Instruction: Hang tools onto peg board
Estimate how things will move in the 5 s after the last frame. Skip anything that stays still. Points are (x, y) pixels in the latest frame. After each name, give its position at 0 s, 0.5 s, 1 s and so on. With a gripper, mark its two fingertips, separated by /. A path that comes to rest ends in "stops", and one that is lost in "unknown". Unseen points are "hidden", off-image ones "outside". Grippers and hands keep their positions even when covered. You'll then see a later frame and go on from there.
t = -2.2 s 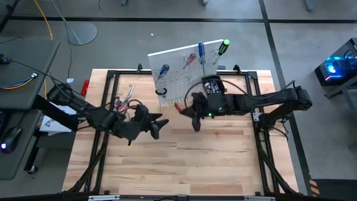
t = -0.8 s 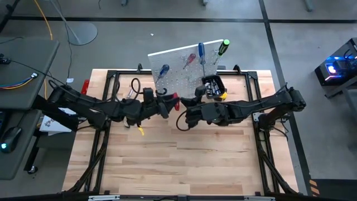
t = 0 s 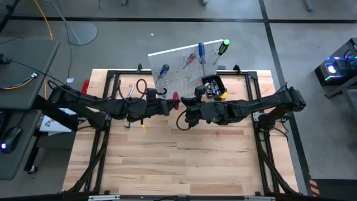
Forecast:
red-handled tool: (176, 101) (170, 101) (173, 105) (182, 109) (183, 108) (185, 108) (188, 110) (192, 110) (179, 86) (172, 87) (174, 80)
robot's left gripper: (177, 99)/(180, 100) (173, 101)/(173, 101) (172, 107)/(173, 108) (182, 108)/(182, 110) (183, 106)/(183, 108) (184, 105)/(184, 108) (181, 103)/(182, 110) (159, 103)/(164, 111) (150, 106)/(156, 113) stops
robot's right gripper: (181, 100)/(181, 100) (185, 102)/(186, 98) (183, 111)/(184, 104) (183, 114)/(183, 106) (184, 113)/(185, 106) (185, 109)/(185, 107) (186, 108)/(186, 107) (194, 121)/(194, 120) (186, 82)/(187, 81) (175, 87)/(176, 86) (176, 79)/(176, 78)

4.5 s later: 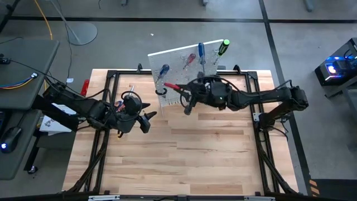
red-handled tool: (172, 87) (174, 80) (175, 78) (177, 82) stops
robot's left gripper: (151, 104)/(156, 111) (152, 105)/(157, 112) (151, 104)/(157, 111) (151, 104)/(157, 111) (147, 113)/(151, 120) (130, 112)/(138, 116) (124, 92)/(131, 96) (121, 95)/(127, 100) (118, 101)/(124, 105) (115, 108)/(121, 112) (124, 101)/(128, 105)
robot's right gripper: (175, 87)/(176, 86) (176, 79)/(176, 78) (178, 79)/(178, 77) (176, 79)/(177, 73) (181, 88)/(181, 83) (192, 89)/(192, 83) (193, 90)/(193, 85) (193, 98)/(192, 93) (192, 96)/(192, 91) (192, 96)/(192, 90) (192, 93)/(192, 88)

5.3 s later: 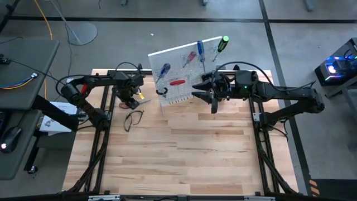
red and blue scissors: (133, 103) (134, 101) (134, 101) (132, 102) (129, 102) (126, 103) (126, 104) (126, 104) (132, 105) (139, 107) (144, 108)
safety glasses: (133, 120) (133, 120) (133, 120) (133, 120) (133, 120) (133, 120) (133, 120) (133, 120) (130, 123) (127, 127) (124, 131)
robot's left gripper: (124, 101)/(128, 105) (126, 96)/(128, 101) (129, 94)/(130, 99) (126, 94)/(125, 99) (128, 91)/(129, 98) (123, 94)/(121, 102) (120, 90)/(118, 98) (125, 90)/(122, 97) (124, 102)/(124, 109) (134, 104)/(136, 110) (135, 107)/(138, 112)

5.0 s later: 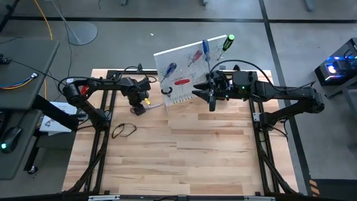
red and blue scissors: (144, 108) (138, 109) (135, 110) (134, 111) (134, 111) (134, 112) (136, 116) (137, 119) (140, 123) (146, 128) (151, 132)
safety glasses: (124, 131) (124, 131) (124, 131) (124, 131) (124, 131) (123, 138) (122, 150) stops
robot's left gripper: (135, 107)/(138, 112) (134, 107)/(134, 109) (129, 106)/(129, 106) (135, 104)/(136, 107) (134, 104)/(135, 112) (134, 113)/(135, 115) (142, 119)/(142, 119) (145, 129)/(145, 129) (135, 118)/(135, 118) (134, 121)/(134, 121) (141, 137)/(141, 137)

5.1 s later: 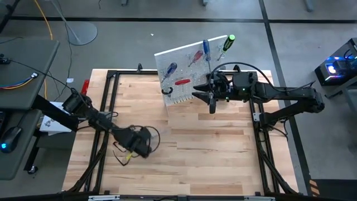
red and blue scissors: (152, 133) (159, 135) (165, 136) (172, 137) (174, 136) (176, 136) (176, 136) (177, 136) (178, 133) stops
robot's left gripper: (142, 141)/(142, 141) (157, 146)/(157, 146) (169, 141)/(169, 141) (173, 143)/(173, 143) (166, 135)/(166, 135) (165, 137)/(165, 137) (161, 135)/(161, 135) (164, 137)/(164, 137) (165, 137)/(165, 137) (166, 139)/(166, 139) (167, 139)/(167, 139)
robot's right gripper: (192, 93)/(193, 88) (205, 123)/(206, 118) (192, 141)/(192, 136) (188, 150)/(188, 145) (193, 146)/(193, 141) (194, 145)/(194, 140) (193, 144)/(194, 139) (193, 142)/(193, 137) (194, 142)/(195, 137) (193, 134)/(193, 129) (187, 135)/(186, 131)

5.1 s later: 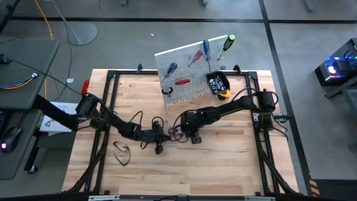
robot's left gripper: (167, 139)/(167, 139) (168, 137)/(168, 137) (166, 129)/(166, 129) (164, 130)/(164, 130) (168, 135)/(168, 135) (166, 136)/(166, 136) (166, 140)/(166, 140) (165, 142)/(165, 142) stops
robot's right gripper: (188, 136)/(187, 131) (190, 135)/(189, 134) (188, 134)/(188, 134) (184, 136)/(184, 136) (189, 144)/(189, 144) (189, 146)/(189, 146) (189, 143)/(189, 143) (188, 139)/(188, 139) (196, 143)/(196, 143) (188, 122)/(188, 122) (187, 114)/(191, 114)

